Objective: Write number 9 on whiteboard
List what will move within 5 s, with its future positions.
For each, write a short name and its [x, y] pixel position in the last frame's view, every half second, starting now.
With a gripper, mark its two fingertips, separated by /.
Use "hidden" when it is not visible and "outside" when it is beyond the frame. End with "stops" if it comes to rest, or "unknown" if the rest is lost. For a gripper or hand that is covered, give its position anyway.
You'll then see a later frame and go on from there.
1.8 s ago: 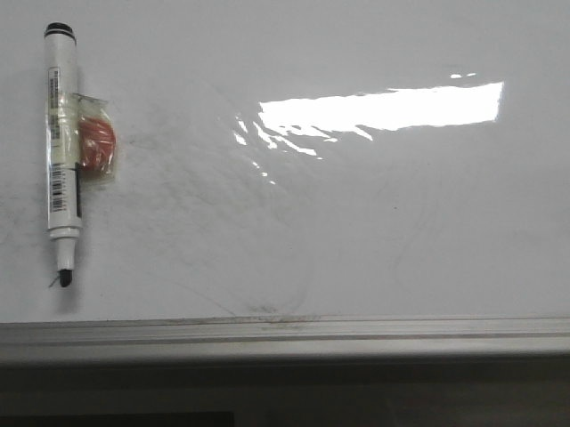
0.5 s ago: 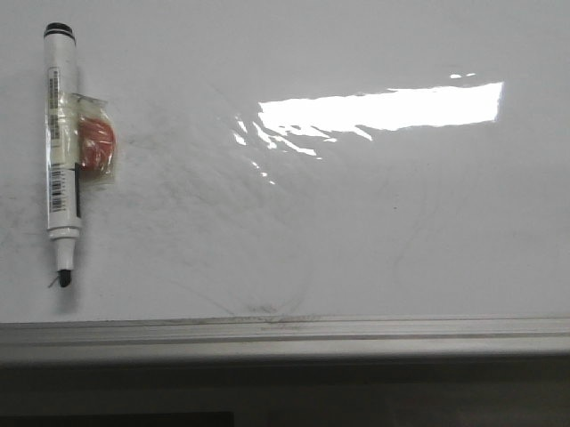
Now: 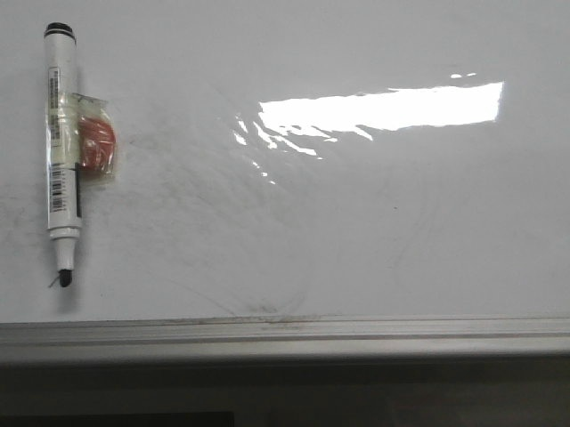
white marker with taped red magnet: [66, 152] [66, 152] [66, 152] [66, 152] [66, 152] [67, 152] [73, 153] [106, 155] [173, 126] [180, 130] [230, 58]
left gripper: outside outside outside outside [28, 173]/[4, 160] [54, 187]/[32, 174] [90, 208]/[71, 194] [105, 226]/[86, 205] [158, 222]/[136, 186] [168, 228]/[147, 188] [108, 121]/[81, 92]
right gripper: outside outside outside outside outside outside outside outside [205, 11]/[305, 27] [182, 82]/[245, 81] [240, 22]/[285, 22]

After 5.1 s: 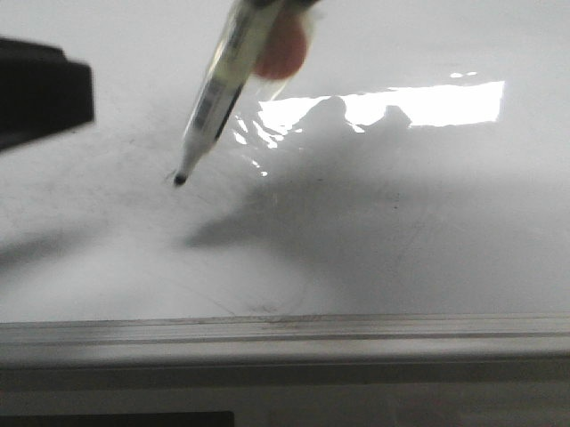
white marker with taped red magnet: [242, 39] [278, 24] [318, 28] [331, 47] [262, 71] [186, 102] [92, 117] [75, 174] [84, 167] stops
left gripper: [93, 93]/[65, 68] outside outside outside [197, 150]/[155, 109] [218, 155]/[173, 117] [123, 149]/[85, 133] [108, 196]/[11, 93] [128, 187]/[22, 96] [53, 51]/[21, 97] outside
right gripper: [256, 3]/[298, 4] outside outside [337, 12]/[376, 16] [272, 22]/[320, 28] [198, 40]/[266, 51] [167, 30]/[296, 59] [171, 31]/[292, 59] [182, 32]/[288, 58] outside outside

